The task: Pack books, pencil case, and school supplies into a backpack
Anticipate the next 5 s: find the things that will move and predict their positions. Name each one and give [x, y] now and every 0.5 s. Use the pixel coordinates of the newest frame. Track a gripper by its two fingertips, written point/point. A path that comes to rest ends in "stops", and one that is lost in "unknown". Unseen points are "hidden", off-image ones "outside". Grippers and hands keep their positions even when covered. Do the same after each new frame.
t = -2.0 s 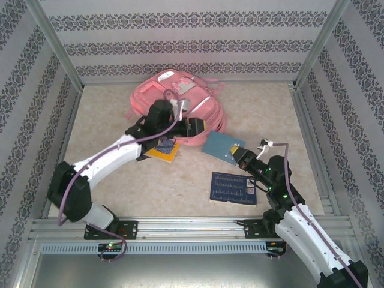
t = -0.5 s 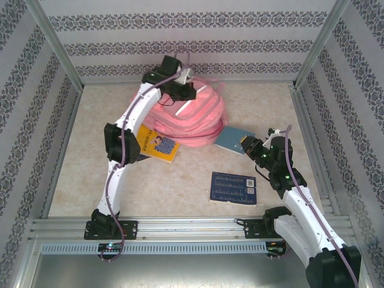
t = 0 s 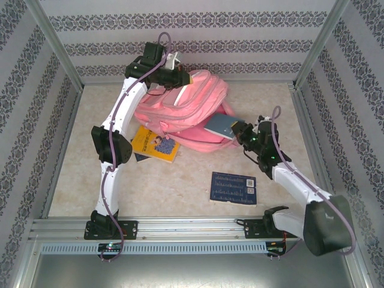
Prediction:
pink backpack: [185, 110] [186, 112] [187, 112] [189, 117] stops
teal book: [224, 126] [210, 117] [201, 122] [206, 126] hidden hidden hidden hidden hidden hidden hidden
navy book with yellow label: [233, 188] [233, 188] [233, 188] [233, 188] [233, 188] [233, 186] [230, 178] [230, 179] [231, 181] stops
robot's left gripper: [193, 81]/[194, 81] [196, 80]/[196, 80] [198, 80]/[198, 80] [206, 92]/[206, 92] [210, 119]/[217, 117] [212, 137]/[220, 138] [215, 160]/[224, 161] [218, 163]/[227, 165] [220, 167]/[229, 168] [221, 172]/[229, 174] [220, 176]/[228, 177]
robot's right gripper: [232, 124]/[232, 126] [218, 113]/[219, 115] [203, 116]/[207, 121] [222, 130]/[232, 138] [243, 179]/[244, 179] [248, 183]/[248, 183] [238, 162]/[239, 163] [244, 176]/[249, 181] [243, 187]/[247, 193] stops

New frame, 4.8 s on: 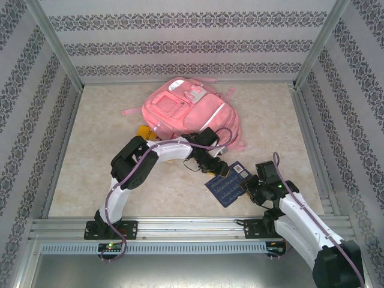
navy book with yellow label: [232, 184] [231, 182] [230, 181] [227, 166] [226, 156] [224, 152] [216, 150] [203, 149] [202, 138] [204, 141] [206, 147]
robot's left gripper: [220, 176]/[228, 177] [220, 176]/[228, 177] [218, 177]/[226, 178] [204, 165]/[214, 163] [219, 154]/[219, 153] [218, 146]/[218, 145] [211, 140]/[212, 140] [198, 154]/[199, 156] [199, 147]/[200, 148] [203, 153]/[204, 155] [205, 156]/[206, 157]
robot's right gripper: [241, 186]/[245, 192] [235, 178]/[240, 184] [234, 177]/[235, 179] [231, 165]/[232, 166] [228, 155]/[230, 158] [238, 149]/[245, 158] [241, 136]/[252, 142] [234, 132]/[238, 141] [228, 141]/[229, 153] [227, 142]/[228, 154] [232, 142]/[231, 153]

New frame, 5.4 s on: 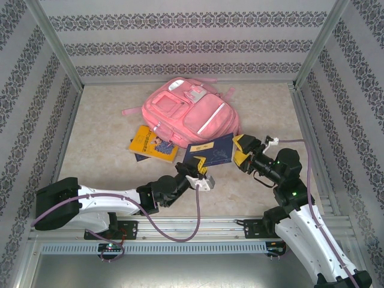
navy book with yellow label: [208, 152] [210, 158] [221, 158] [242, 155] [252, 155] [251, 154] [253, 149] [245, 139] [227, 133] [219, 131] [212, 129]
robot's left gripper: [207, 160]/[208, 162] [209, 166]/[209, 168] [211, 165]/[212, 171] [212, 115]/[223, 131] [206, 116]/[215, 119] [214, 121]/[220, 123] [218, 116]/[218, 116] [195, 91]/[195, 91] [200, 93]/[200, 93] stops
robot's right gripper: [233, 138]/[231, 150] [223, 148]/[225, 157] [224, 156]/[224, 157] [255, 154]/[257, 155] [258, 152]/[259, 153] [257, 152]/[258, 154] [262, 149]/[264, 151] [251, 138]/[252, 140] [229, 130]/[230, 131] [211, 122]/[214, 126] [228, 123]/[236, 134]

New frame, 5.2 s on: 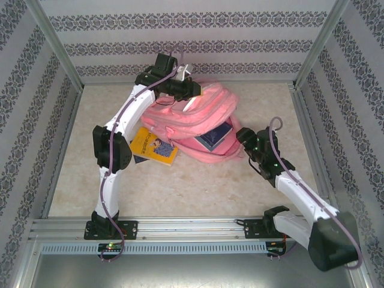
yellow picture book: [154, 146] [154, 146] [154, 146] [154, 146] [155, 145] [155, 144] [155, 143] [151, 144] [145, 141] [141, 132] [155, 124]
robot's left gripper: [203, 95]/[205, 94] [191, 110]/[202, 107] [151, 152]/[159, 142] [155, 157]/[160, 148] [158, 156]/[161, 148] [156, 163]/[160, 154] [163, 159]/[165, 152] [163, 154]/[163, 153] [151, 157]/[152, 156] [147, 147]/[148, 146] [162, 136]/[162, 136]
robot's right gripper: [239, 131]/[248, 142] [236, 139]/[247, 146] [232, 146]/[243, 152] [232, 152]/[242, 158] [233, 155]/[242, 162] [233, 156]/[242, 163] [232, 156]/[241, 163] [232, 156]/[241, 164] [227, 151]/[236, 158] [215, 148]/[226, 154] [198, 138]/[204, 148]

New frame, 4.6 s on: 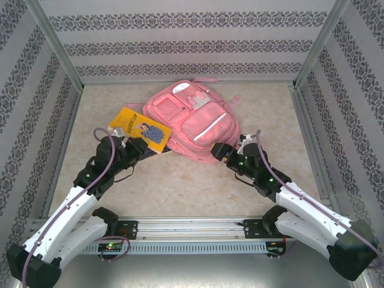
yellow picture book: [140, 130] [158, 123] [173, 120] [186, 122] [220, 130] [248, 141] [256, 150] [258, 146] [246, 141] [234, 135] [221, 128]
robot's left gripper: [149, 143]/[149, 142] [165, 135]/[165, 135] [177, 136]/[177, 135] [182, 136]/[182, 135] [186, 135]/[193, 133] [210, 121]/[219, 123] [217, 128]/[223, 130] [219, 122]/[219, 122] [201, 95]/[201, 95] [201, 91]/[201, 91] [202, 91]/[202, 91]
robot's right gripper: [211, 147]/[221, 153] [196, 136]/[202, 146] [189, 126]/[193, 137] [192, 123]/[193, 126] [220, 127]/[220, 129] [254, 147]/[256, 149] [260, 155]/[263, 156] [266, 152]/[269, 153] [255, 146]/[257, 147] [238, 138]/[238, 140] [226, 130]/[227, 132]

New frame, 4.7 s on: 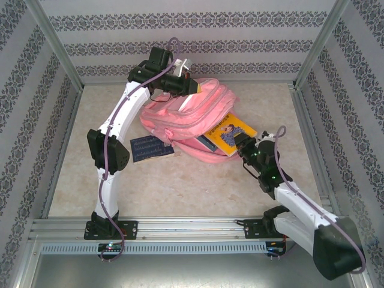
yellow picture book: [230, 133] [215, 124] [208, 122] [208, 125] hidden hidden hidden hidden hidden hidden hidden
navy book with white text: [152, 148] [152, 148] [152, 148] [152, 148] [152, 148] [152, 148] [153, 153] [155, 163] [156, 170] [157, 171] [160, 172]
robot's left gripper: [202, 91]/[202, 91] [202, 91]/[203, 91] [204, 92]/[204, 92] [202, 91]/[202, 91] [201, 109]/[207, 107] [150, 116]/[159, 111] [138, 151]/[144, 142] [145, 166]/[153, 158] [152, 187]/[163, 181] [140, 176]/[151, 171] [152, 183]/[161, 178]
robot's right gripper: [234, 134]/[235, 136] [220, 127]/[221, 129] [211, 119]/[215, 129] [222, 126]/[228, 138] [246, 136]/[255, 146] [241, 147]/[251, 155] [232, 153]/[242, 159] [229, 155]/[240, 161] [211, 156]/[221, 158] [188, 168]/[197, 167] [181, 171]/[190, 170]

